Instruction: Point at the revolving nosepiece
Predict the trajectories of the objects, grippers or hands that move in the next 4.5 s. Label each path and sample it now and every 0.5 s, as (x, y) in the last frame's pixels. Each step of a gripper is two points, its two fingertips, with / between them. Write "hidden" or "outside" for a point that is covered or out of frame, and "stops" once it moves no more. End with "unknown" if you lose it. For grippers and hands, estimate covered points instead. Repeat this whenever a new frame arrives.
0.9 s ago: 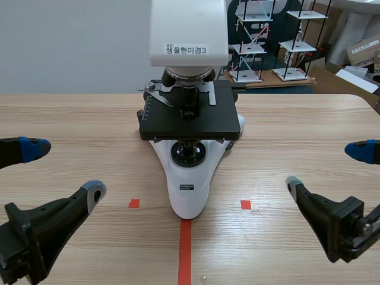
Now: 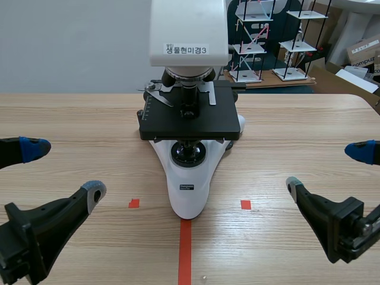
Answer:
robot's right gripper: (296, 186)/(353, 152) (297, 175)/(354, 141) (330, 126)/(342, 120) (286, 93)/(287, 93) (253, 80)/(253, 80) (244, 83)/(244, 83) stops

